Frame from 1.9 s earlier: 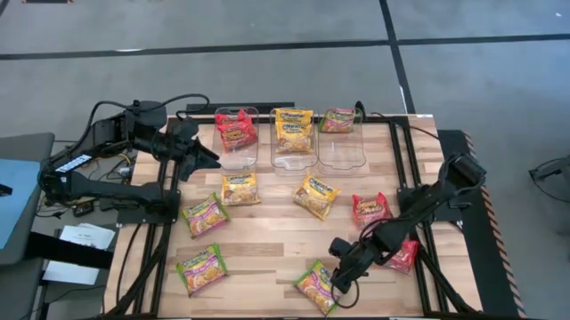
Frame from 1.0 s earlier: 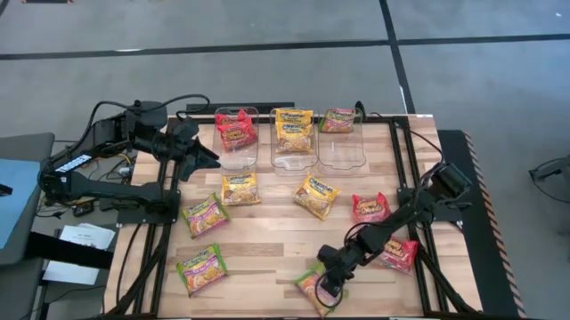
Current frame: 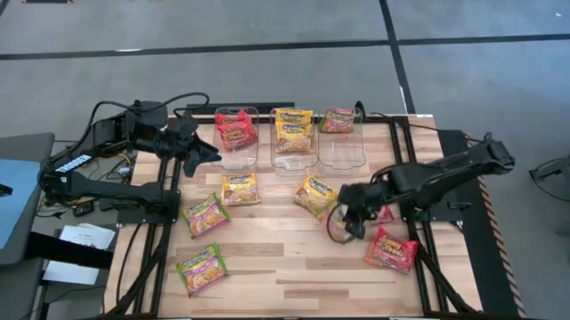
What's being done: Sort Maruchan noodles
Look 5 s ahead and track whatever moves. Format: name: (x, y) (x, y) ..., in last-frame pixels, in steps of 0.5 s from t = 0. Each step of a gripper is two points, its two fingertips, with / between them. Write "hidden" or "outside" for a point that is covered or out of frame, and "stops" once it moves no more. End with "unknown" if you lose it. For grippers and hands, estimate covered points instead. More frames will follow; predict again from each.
green and pink noodle packet: (338, 221) (338, 181) (333, 139) (338, 129) stops
robot's left gripper: (219, 151)/(221, 158) (219, 148)/(221, 154) (217, 142)/(221, 149) (217, 141)/(221, 148) (217, 140)/(221, 147) (219, 138)/(223, 147) (222, 130)/(226, 140) (217, 116)/(222, 127) (216, 112)/(221, 123) (216, 112)/(221, 123) (220, 119)/(224, 130)
robot's right gripper: (343, 221)/(343, 221) (344, 185)/(344, 185) (340, 139)/(340, 139) (347, 129)/(347, 129) (345, 130)/(345, 129) (346, 129)/(346, 126) (347, 130)/(348, 127) (344, 127)/(345, 124) (347, 127)/(347, 124) (341, 119)/(341, 116) (332, 126)/(333, 122)

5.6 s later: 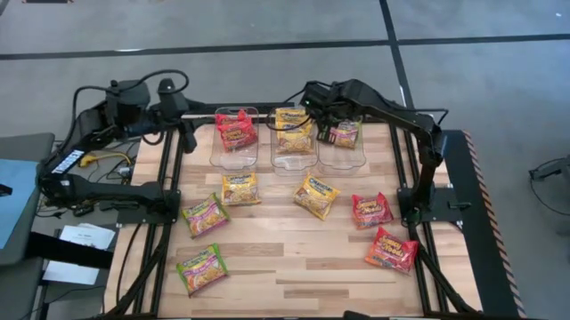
red noodle packet: (392, 251) (392, 251) (392, 251) (392, 251) (392, 251) (392, 251) (392, 251) (392, 251) (392, 251) (386, 252) (374, 248)
robot's left gripper: (207, 105)/(212, 117) (208, 117)/(212, 128) (208, 125)/(211, 134) (207, 126)/(211, 136) (208, 132)/(212, 141) (210, 138)/(212, 147) (207, 142)/(209, 152) stops
robot's right gripper: (328, 118)/(329, 114) (335, 122)/(337, 118) (351, 133)/(354, 130) (357, 165)/(360, 163) (355, 198)/(358, 195) (370, 223)/(375, 216) (387, 238)/(395, 225) (392, 246)/(400, 235) (390, 250)/(397, 239) (391, 248)/(391, 247) (378, 247)/(378, 246)

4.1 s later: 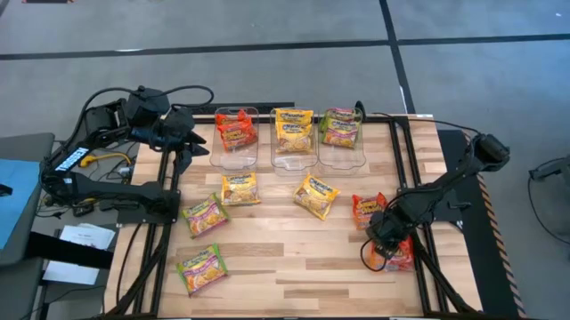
red noodle packet: (392, 252) (384, 252) (370, 245) (348, 222) (330, 191) (319, 171) (312, 162) (310, 188) (304, 188) (299, 187) (294, 182)
robot's left gripper: (206, 143)/(209, 152) (206, 143)/(208, 152) (206, 143)/(208, 152) (210, 143)/(213, 151) (240, 142)/(243, 149) (272, 145)/(273, 152) (285, 150)/(286, 156) (291, 160)/(293, 167) (292, 165)/(294, 172) stops
robot's right gripper: (390, 249)/(397, 240) (390, 249)/(390, 248) (375, 243)/(375, 243) (355, 225)/(355, 225) (338, 188)/(339, 188) (326, 163)/(326, 163) (321, 158)/(321, 158) (314, 182)/(314, 182) (307, 199)/(307, 199) (304, 182)/(304, 182) (302, 171)/(302, 171)

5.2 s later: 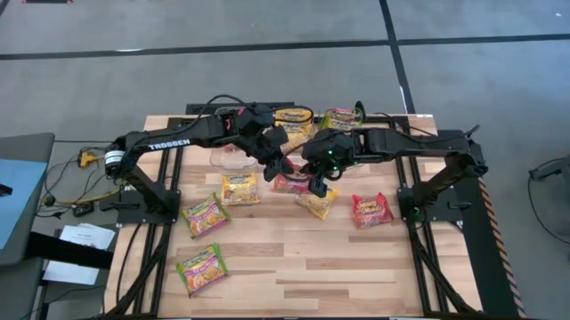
red noodle packet: (292, 180) (289, 180) (285, 178) (277, 168) (257, 146) (240, 133) (237, 133) (238, 136) (239, 142) (238, 146) (238, 148)
robot's left gripper: (292, 165)/(293, 172) (292, 166)/(293, 172) (292, 170)/(292, 170) (276, 164)/(276, 164) (252, 138)/(252, 138) (236, 129)/(236, 129) (234, 134)/(234, 134) (235, 138)/(235, 138) (235, 136)/(237, 139) (229, 122)/(233, 128) (219, 122)/(222, 129)
robot's right gripper: (300, 171)/(300, 171) (296, 169)/(296, 169) (294, 168)/(295, 166) (292, 161)/(295, 151) (296, 154)/(298, 143) (298, 142)/(301, 132) (300, 134)/(304, 125) stops

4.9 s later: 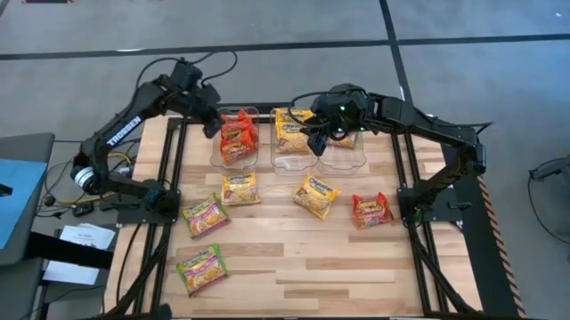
green and pink noodle packet: (205, 216) (205, 216) (205, 216) (205, 216) (205, 216) (205, 216) (205, 216) (205, 216) (205, 217) (210, 222) (222, 221)
robot's left gripper: (221, 116)/(225, 123) (198, 146)/(201, 152) (190, 155)/(193, 161) (197, 184)/(200, 188) (200, 193)/(205, 200) (199, 204)/(205, 212) (205, 208)/(211, 217) (209, 214)/(214, 223) (211, 217)/(214, 222) (213, 221)/(213, 221) (227, 224)/(227, 224)
robot's right gripper: (300, 131)/(305, 122) (300, 131)/(305, 123) (299, 135)/(304, 126) (301, 146)/(305, 137) (300, 157)/(303, 147) (301, 166)/(305, 157) (301, 173)/(304, 164) (305, 178)/(307, 168) (304, 178)/(308, 169) (304, 179)/(308, 170) (304, 188)/(308, 180)

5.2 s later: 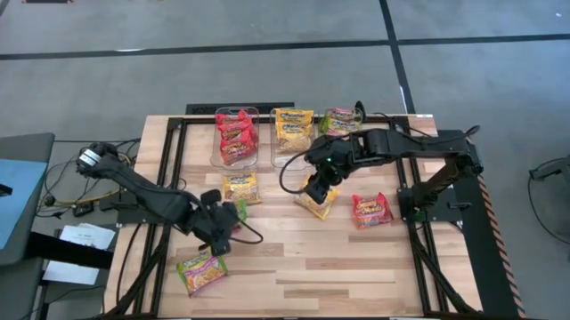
green and pink noodle packet: (228, 220) (244, 212) (249, 204) (251, 202) (252, 201) (253, 200) (255, 203) (261, 205) (280, 195) (298, 177) (316, 158)
robot's left gripper: (233, 224)/(233, 224) (243, 220)/(243, 220) (247, 211)/(247, 211) (249, 208)/(249, 208) (252, 204)/(252, 204) (253, 205)/(253, 205) (251, 210)/(251, 211) (253, 202)/(251, 213) (253, 186)/(252, 196) (248, 158)/(250, 167) (244, 143)/(248, 152)
robot's right gripper: (304, 191)/(309, 184) (299, 191)/(306, 187) (282, 190)/(292, 188) (269, 190)/(279, 191) (262, 196)/(271, 197) (265, 196)/(265, 196) (264, 197)/(265, 197) (267, 198)/(268, 198) (283, 193)/(283, 192) (309, 149)/(310, 148) (338, 122)/(338, 121)

